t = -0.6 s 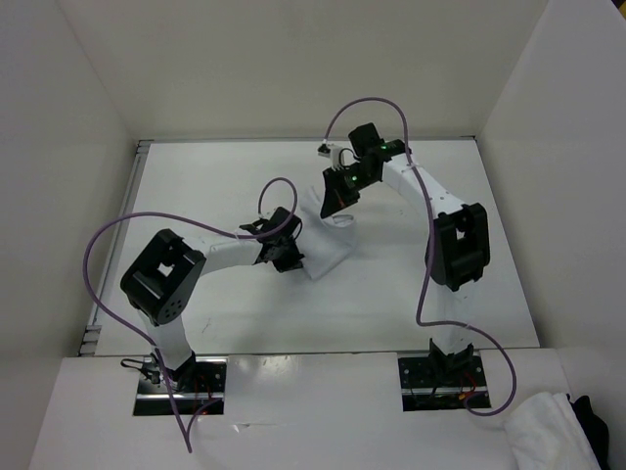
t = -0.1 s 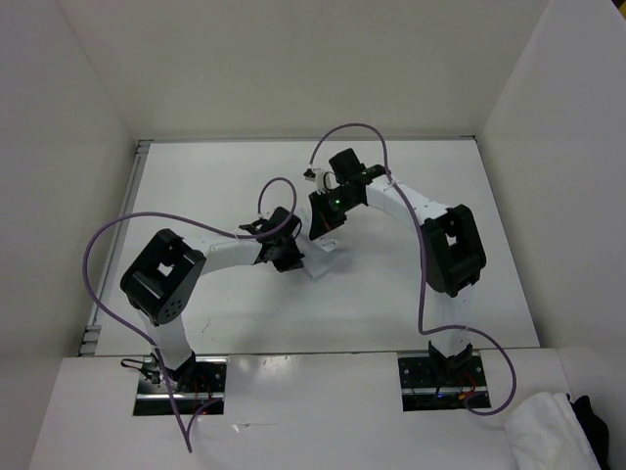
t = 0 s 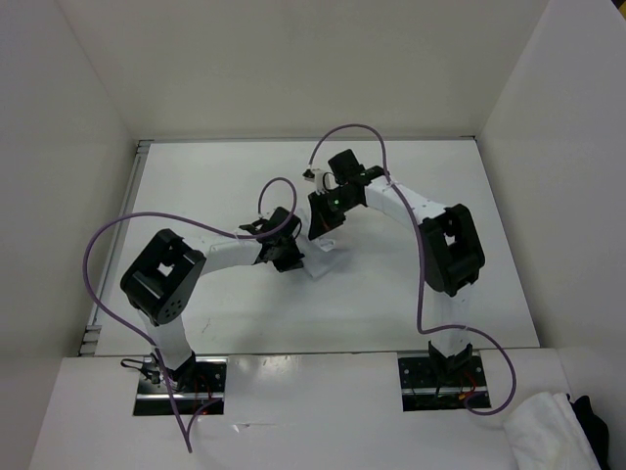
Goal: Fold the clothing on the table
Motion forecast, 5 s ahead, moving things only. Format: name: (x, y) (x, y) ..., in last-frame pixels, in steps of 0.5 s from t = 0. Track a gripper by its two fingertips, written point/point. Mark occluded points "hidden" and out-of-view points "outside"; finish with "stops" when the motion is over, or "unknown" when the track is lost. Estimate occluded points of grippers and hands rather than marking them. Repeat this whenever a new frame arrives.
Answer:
robot's left gripper: (301, 265)/(301, 265) (298, 266)/(298, 266) (276, 236)/(276, 236) (291, 231)/(291, 231) (322, 257)/(322, 257) (297, 280)/(297, 280) (291, 240)/(291, 240) (290, 250)/(290, 250) (308, 255)/(308, 255) (305, 265)/(305, 265) (296, 198)/(315, 193)
robot's right gripper: (310, 237)/(310, 237) (301, 244)/(310, 239) (334, 269)/(334, 269) (335, 290)/(335, 290) (360, 255)/(360, 255) (351, 267)/(351, 267) (318, 272)/(318, 272) (322, 276)/(322, 276) (343, 234)/(343, 234) (347, 241)/(347, 241) (354, 230)/(363, 226)

